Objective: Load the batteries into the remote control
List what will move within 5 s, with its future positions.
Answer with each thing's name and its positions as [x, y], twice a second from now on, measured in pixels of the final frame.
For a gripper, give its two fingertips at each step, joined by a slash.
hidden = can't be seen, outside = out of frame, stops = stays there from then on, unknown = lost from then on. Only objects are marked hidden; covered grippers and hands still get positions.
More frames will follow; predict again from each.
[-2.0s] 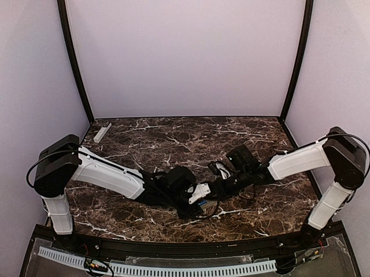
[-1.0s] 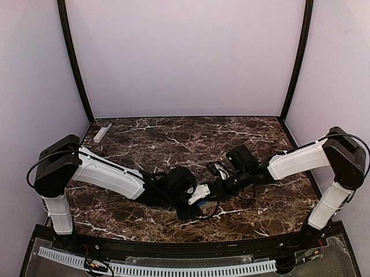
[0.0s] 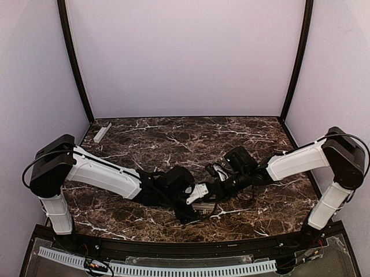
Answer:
left gripper: [190, 221]/[188, 209] [188, 222]/[187, 209] [185, 209]/[187, 200] [184, 215]/[185, 203] [184, 215]/[185, 203] [186, 219]/[182, 208] [186, 221]/[181, 211] [189, 223]/[182, 213] [193, 223]/[185, 213] [196, 222]/[187, 212] [198, 221]/[188, 211]
right gripper: [203, 198]/[206, 201] [204, 197]/[207, 200] [214, 205]/[218, 208] [216, 212]/[220, 215] [213, 208]/[217, 211] [213, 200]/[216, 203] [208, 191]/[211, 194] [206, 190]/[209, 193] [205, 191]/[208, 194] [204, 193]/[207, 196] [204, 195]/[206, 198]

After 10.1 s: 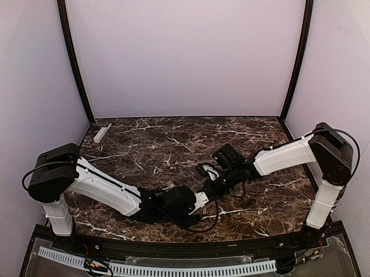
left gripper: [198, 221]/[188, 211] [197, 222]/[188, 212] [194, 221]/[186, 211] [185, 209]/[186, 201] [188, 218]/[183, 209] [191, 223]/[184, 213] [193, 221]/[186, 212] [194, 219]/[189, 210] [196, 221]/[191, 212] [194, 212]/[198, 205] [190, 214]/[198, 209]
right gripper: [199, 199]/[202, 201] [197, 200]/[200, 203] [200, 196]/[203, 199] [208, 191]/[211, 193] [210, 191]/[213, 193] [209, 192]/[212, 195] [210, 194]/[213, 197] [211, 195]/[214, 198] [212, 195]/[214, 198] [211, 194]/[214, 197] [212, 188]/[215, 191]

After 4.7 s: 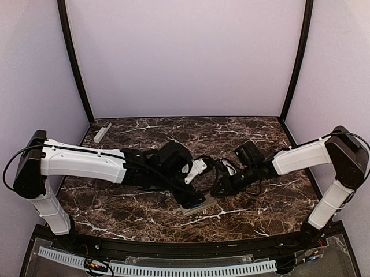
grey remote control: [199, 205] [200, 204] [202, 204] [202, 195] [205, 187] [206, 180] [204, 172] [212, 164] [219, 156] [223, 183] [220, 192]
blue battery: [197, 205] [196, 204] [197, 204] hidden [205, 184] [203, 180] [199, 175] [193, 185] [186, 196] hidden [186, 196]
left gripper: [193, 207]/[201, 201] [188, 218]/[197, 213] [188, 220]/[197, 216] [190, 210]/[193, 202] [195, 202]/[193, 193] [196, 200]/[193, 190] [191, 200]/[190, 191] [179, 201]/[182, 192] [167, 202]/[173, 193] [180, 203]/[188, 197] [176, 198]/[183, 193]
right gripper: [210, 193]/[213, 196] [212, 186]/[215, 189] [220, 175]/[224, 178] [227, 170]/[232, 175] [221, 171]/[225, 175] [211, 168]/[214, 172] [207, 161]/[211, 166] [210, 157]/[216, 165] [212, 153]/[221, 165] [223, 176]/[228, 180] [222, 184]/[228, 188]

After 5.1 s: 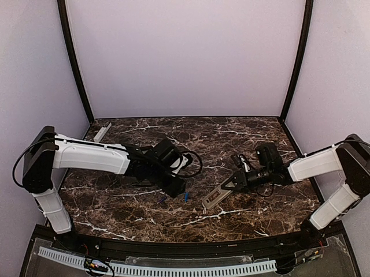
left gripper: [175, 196]/[182, 192] [163, 200]/[170, 196] [165, 200]/[173, 196] [168, 200]/[176, 196] [170, 199]/[179, 195] [175, 196]/[185, 192] [175, 196]/[186, 192] [180, 199]/[190, 195] [183, 200]/[190, 197] stops
right gripper: [221, 186]/[228, 190] [222, 193]/[228, 197] [222, 190]/[230, 195] [222, 187]/[232, 193] [222, 185]/[235, 191] [225, 184]/[237, 189] [226, 185]/[239, 190] [226, 185]/[239, 190] [226, 186]/[238, 191] [226, 188]/[236, 193] [225, 190]/[232, 194]

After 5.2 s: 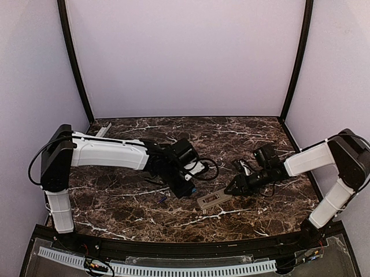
grey remote control: [214, 199] [211, 200] [209, 201] stops
blue battery: [193, 190] [201, 195] hidden hidden hidden hidden hidden hidden [202, 203] stops
left gripper: [183, 197]/[190, 193] [190, 200]/[197, 197] [193, 202]/[200, 199] [195, 204]/[202, 202] [196, 205]/[204, 203] [197, 205]/[204, 203] [196, 205]/[204, 203] [193, 204]/[203, 201] [188, 202]/[198, 198] [187, 212]/[197, 207] [186, 218]/[196, 214]
right gripper: [224, 191]/[230, 195] [221, 193]/[227, 197] [220, 194]/[226, 198] [219, 195]/[225, 199] [219, 195]/[225, 199] [219, 196]/[225, 200] [219, 196]/[225, 200] [219, 195]/[225, 199] [220, 194]/[225, 199] [218, 188]/[223, 192] [217, 185]/[223, 189]

